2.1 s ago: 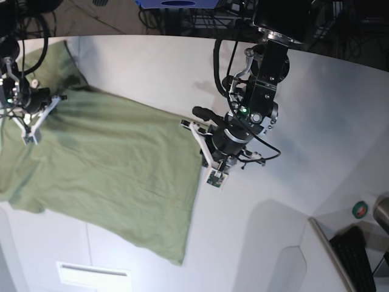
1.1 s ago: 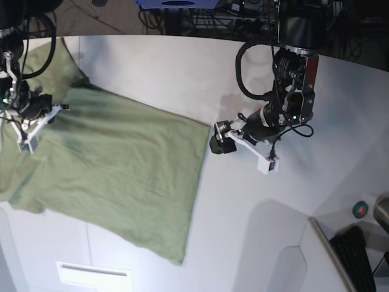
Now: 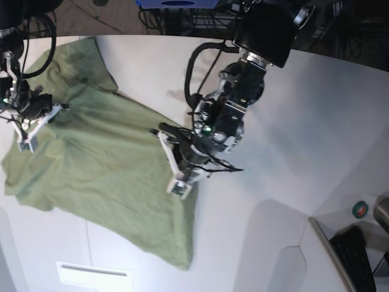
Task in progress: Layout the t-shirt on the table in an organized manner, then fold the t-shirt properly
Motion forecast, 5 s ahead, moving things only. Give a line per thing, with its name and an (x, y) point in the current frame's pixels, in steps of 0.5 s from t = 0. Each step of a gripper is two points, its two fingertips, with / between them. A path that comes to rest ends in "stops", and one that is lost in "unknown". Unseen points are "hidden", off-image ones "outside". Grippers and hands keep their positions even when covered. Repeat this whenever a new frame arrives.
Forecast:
green t-shirt: (99, 154) (92, 151) stops
robot's left gripper: (180, 165)/(179, 165) (147, 140)/(146, 139) (155, 155)/(123, 132) (195, 134)/(168, 141) (182, 121)/(154, 125) (167, 143)/(139, 148) (161, 147)/(142, 151) (164, 132)/(143, 139) (184, 120)/(163, 128) (309, 127)/(294, 141) (353, 110)/(353, 110)
robot's right gripper: (50, 122)/(50, 122) (50, 122)/(50, 122) (50, 122)/(50, 122) (50, 122)/(50, 122) (50, 122)/(50, 122) (50, 122)/(50, 122) (49, 122)/(49, 122) (48, 117)/(48, 117) (49, 117)/(49, 117) (133, 143)/(133, 143) (179, 111)/(169, 129)

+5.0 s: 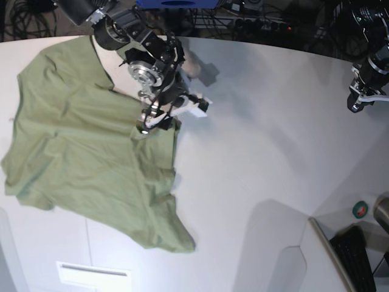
green t-shirt: (92, 150) (92, 150) (103, 150) (114, 150) (127, 145) (137, 138) (137, 139) stops
robot's left gripper: (353, 110)/(353, 110) (353, 111)/(353, 111) (353, 111)/(353, 111) (353, 111)/(353, 111) (357, 113)/(357, 113) (326, 108)/(312, 122) (275, 108)/(260, 122) (293, 78)/(280, 95) (274, 89)/(261, 104) (266, 94)/(259, 102) (260, 91)/(260, 92)
robot's right gripper: (179, 111)/(169, 129) (176, 124)/(166, 141) (172, 129)/(170, 133) (204, 151)/(203, 152) (275, 121)/(274, 123) (240, 153)/(220, 175) (87, 160)/(87, 160) (86, 150)/(86, 150) (75, 151)/(75, 151) (30, 143)/(30, 142) (22, 115)/(22, 115)

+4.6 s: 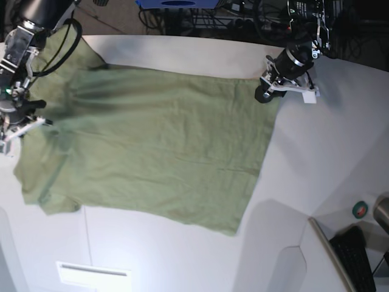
green t-shirt: (137, 139) (137, 143) (137, 146) stops
robot's left gripper: (264, 94)/(260, 99) (260, 92)/(260, 92) (261, 101)/(260, 101) (250, 105)/(250, 106) (251, 106)/(250, 106) (251, 105)/(251, 106) (251, 105)/(251, 106) (255, 106)/(254, 106) stops
robot's right gripper: (20, 138)/(20, 138) (34, 112)/(34, 112) (41, 144)/(41, 144) (2, 128)/(2, 128) (6, 114)/(1, 104) (1, 109)/outside (5, 107)/outside (7, 92)/(0, 76) (27, 93)/(20, 79) (40, 91)/(32, 78) (37, 94)/(30, 81)

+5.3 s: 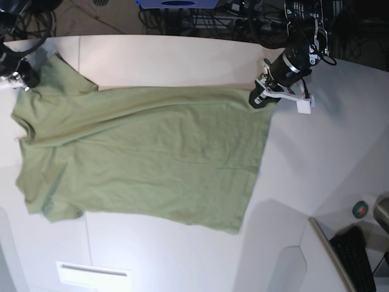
green t-shirt: (137, 149) (135, 147) (109, 242) (102, 257) (110, 228) (119, 196) (129, 164) (135, 166) (136, 173) (135, 178) (136, 182)
robot's left gripper: (255, 106)/(254, 106) (249, 119)/(249, 119) (208, 290)/(208, 290) (200, 279)/(199, 279) (222, 149)/(222, 149) (233, 116)/(232, 116) (244, 126)/(244, 126) (248, 128)/(248, 128) (248, 129)/(247, 129) (248, 149)/(247, 149) (248, 158)/(248, 159)
robot's right gripper: (33, 86)/(33, 86) (24, 92)/(24, 92) outside outside (13, 131)/(13, 131) (21, 96)/(21, 95) (22, 96)/(22, 96) (21, 116)/(20, 116) (15, 135)/(14, 135) (19, 147)/(19, 147) (14, 161)/(13, 160)

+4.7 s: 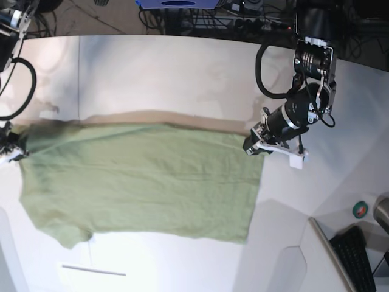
robot's left gripper: (248, 152)/(247, 152) (248, 158)/(248, 159) (253, 157)/(253, 158) (253, 167)/(253, 167) (256, 168)/(255, 168) (257, 177)/(257, 177) (260, 176)/(259, 177) (258, 181)/(258, 181) (253, 179)/(251, 181) (270, 183)/(248, 200) (290, 161)/(290, 161)
robot's right gripper: (19, 159)/(19, 158) (15, 159)/(15, 159) (31, 169)/(31, 169) (30, 169)/(30, 169) (30, 170)/(29, 170) (32, 165)/(32, 165) (32, 165)/(32, 165) (33, 160)/(33, 160) (34, 160)/(32, 160) (12, 179)/outside (11, 157)/(11, 157)

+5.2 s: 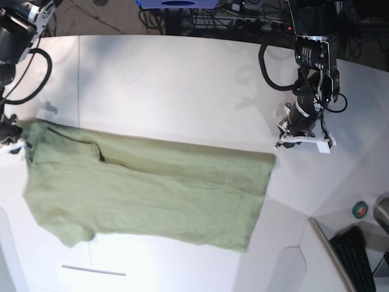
green t-shirt: (137, 188) (138, 187) (139, 185) (140, 184) (140, 184) (140, 184) (140, 184) (140, 184) (139, 181) (141, 168) (144, 149)
robot's left gripper: (285, 147)/(285, 147) (245, 178)/(245, 178) (250, 168)/(250, 168) (255, 159)/(255, 159) (253, 177)/(253, 177) (251, 173)/(251, 173) (251, 181)/(251, 181) (253, 174)/(253, 174) (252, 166)/(252, 166) (250, 145)/(250, 145) (270, 112)/(270, 112)
robot's right gripper: (15, 153)/(15, 153) (28, 144)/(28, 144) (33, 142)/(33, 142) (23, 129)/(23, 129) (34, 154)/(34, 154) (28, 148)/(28, 148) (27, 149)/(27, 149) (25, 145)/(25, 145) (37, 143)/(37, 143) (33, 121)/(33, 121) (35, 105)/(35, 105)

